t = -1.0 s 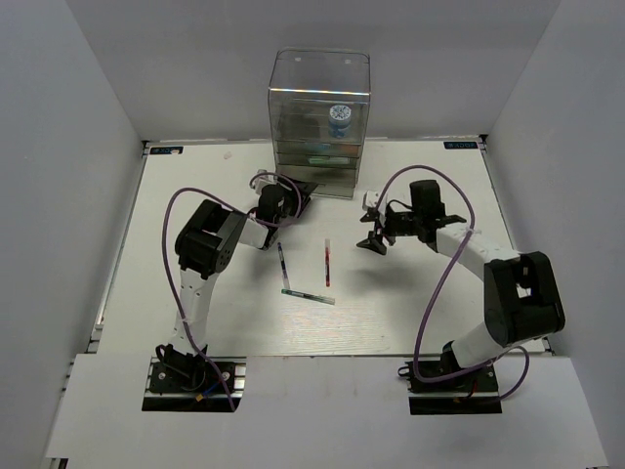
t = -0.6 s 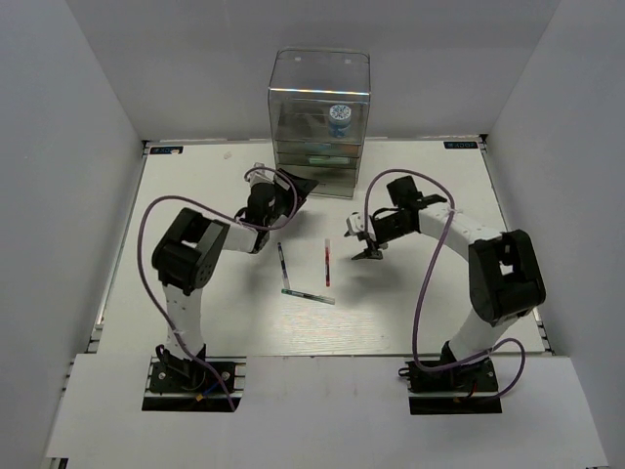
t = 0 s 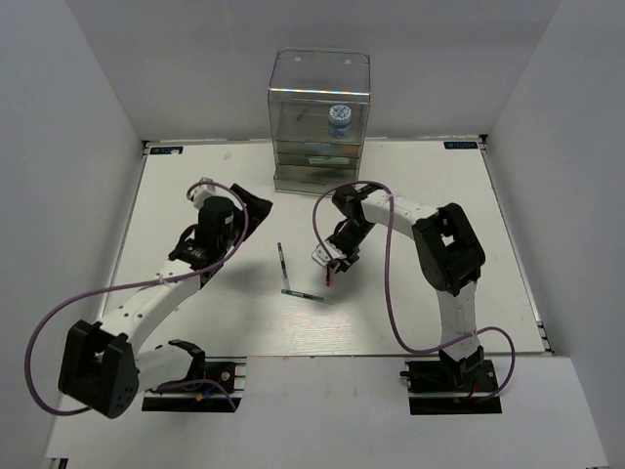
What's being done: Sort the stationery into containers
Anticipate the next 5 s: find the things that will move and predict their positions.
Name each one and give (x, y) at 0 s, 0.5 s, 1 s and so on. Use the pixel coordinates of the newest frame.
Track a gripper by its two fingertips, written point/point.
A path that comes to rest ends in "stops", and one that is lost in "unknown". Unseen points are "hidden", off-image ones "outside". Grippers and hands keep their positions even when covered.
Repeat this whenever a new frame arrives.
red pen: (327, 263) (331, 263) (324, 247) (327, 181) (326, 177) (323, 181) stops
dark blue pen: (283, 266) (283, 266) (283, 266) (283, 266) (283, 266) (284, 266) (285, 266) (310, 220) (321, 171) (321, 167) (323, 176)
robot's left gripper: (249, 226)/(269, 205) (238, 262)/(260, 241) (247, 266)/(268, 248) (264, 260)/(281, 250) (268, 255)/(286, 246) (274, 255)/(287, 250) (283, 255)/(284, 255) (307, 205)/(309, 205) (314, 164)/(314, 163) (309, 160)/(310, 151) (307, 175)/(310, 159)
robot's right gripper: (335, 273)/(324, 263) (333, 267)/(327, 263) (323, 251)/(323, 251) (318, 162)/(318, 162) (319, 173)/(319, 171) (322, 185)/(326, 170) (339, 198)/(352, 173) (361, 220)/(361, 220) (369, 235)/(369, 235) (364, 244)/(368, 235) (354, 275)/(358, 253)

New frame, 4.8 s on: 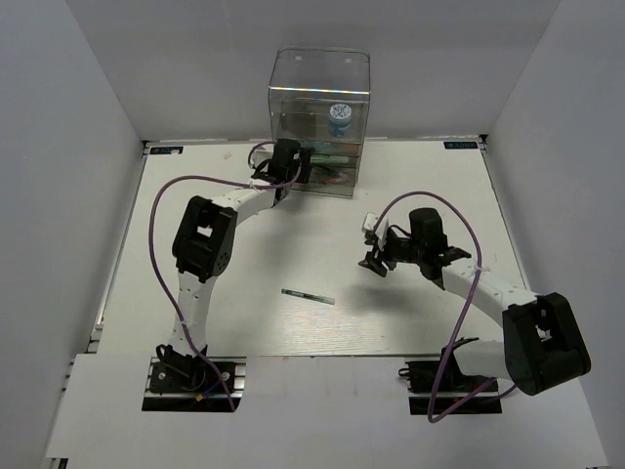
green pen: (308, 296) (308, 296) (308, 296) (308, 283) (315, 214) (324, 175) (326, 175) hidden hidden hidden hidden
clear plastic drawer: (315, 180) (315, 180) (315, 180) (315, 180) (315, 180) (315, 180) (315, 180) (315, 180) (316, 170) (317, 165) (317, 165)
robot's left gripper: (309, 166)/(311, 150) (292, 175)/(301, 159) (234, 248)/(253, 229) (223, 264)/(241, 243) (225, 266)/(244, 246) (226, 269)/(245, 249) (227, 269)/(246, 249) (229, 270)/(248, 250) (230, 272)/(249, 251) (232, 271)/(251, 251) (240, 253)/(261, 236)
robot's right gripper: (358, 263)/(365, 243) (342, 294)/(342, 270) (320, 308)/(320, 289) (312, 282)/(312, 282) (320, 201)/(320, 201) (326, 170)/(326, 170) (329, 175)/(330, 172) (323, 192)/(323, 192) (333, 182)/(333, 182) (338, 169)/(338, 169) (334, 217)/(345, 193)

